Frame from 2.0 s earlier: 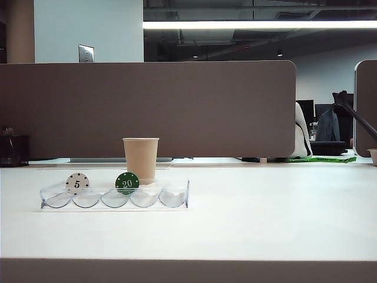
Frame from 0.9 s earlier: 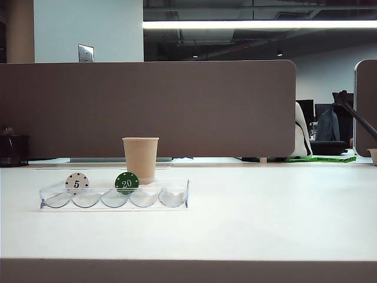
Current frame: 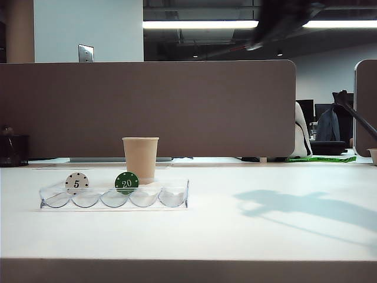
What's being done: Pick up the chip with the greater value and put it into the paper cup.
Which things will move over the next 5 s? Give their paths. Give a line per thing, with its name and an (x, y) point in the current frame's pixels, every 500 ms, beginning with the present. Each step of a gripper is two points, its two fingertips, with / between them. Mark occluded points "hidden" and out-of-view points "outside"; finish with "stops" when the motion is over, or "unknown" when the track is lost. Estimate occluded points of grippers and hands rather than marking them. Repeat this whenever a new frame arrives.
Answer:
robot's right gripper: (247, 42)/(247, 42) (185, 66)/(185, 66) (149, 106)/(150, 106) (130, 133)/(130, 133) (132, 152)/(133, 152) (131, 157)/(141, 153) (122, 156)/(133, 151) (141, 156)/(150, 150) (134, 155)/(142, 149) (129, 166)/(137, 161) (122, 171)/(130, 165)

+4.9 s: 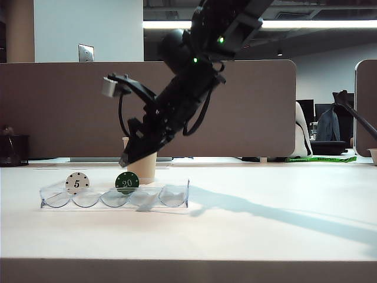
green 20 poker chip: (127, 183) (126, 184) (126, 184) (127, 185) (127, 185) (125, 182) (124, 180) (124, 179) (123, 182) (121, 162) (126, 128)
white 5 poker chip: (77, 184) (77, 184) (77, 184) (77, 184) (77, 184) (73, 185) stops
robot's right gripper: (121, 165)/(129, 160) (124, 174)/(131, 168) (125, 177)/(132, 171) (126, 179)/(132, 175) (128, 180)/(131, 178) (129, 179)/(130, 179) (127, 176)/(127, 176) (127, 176)/(127, 176) (126, 176)/(126, 175) (122, 171)/(123, 171) (126, 110)/(126, 110)

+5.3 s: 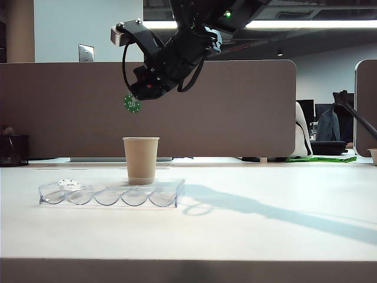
green 20 poker chip: (132, 103) (141, 112) (141, 115) hidden hidden hidden hidden hidden hidden hidden hidden
robot's right gripper: (135, 97)/(135, 97) (145, 106)/(145, 106) (143, 108)/(146, 108) (155, 74)/(155, 74) (222, 34)/(222, 34) outside (368, 8)/(368, 8) outside outside stops

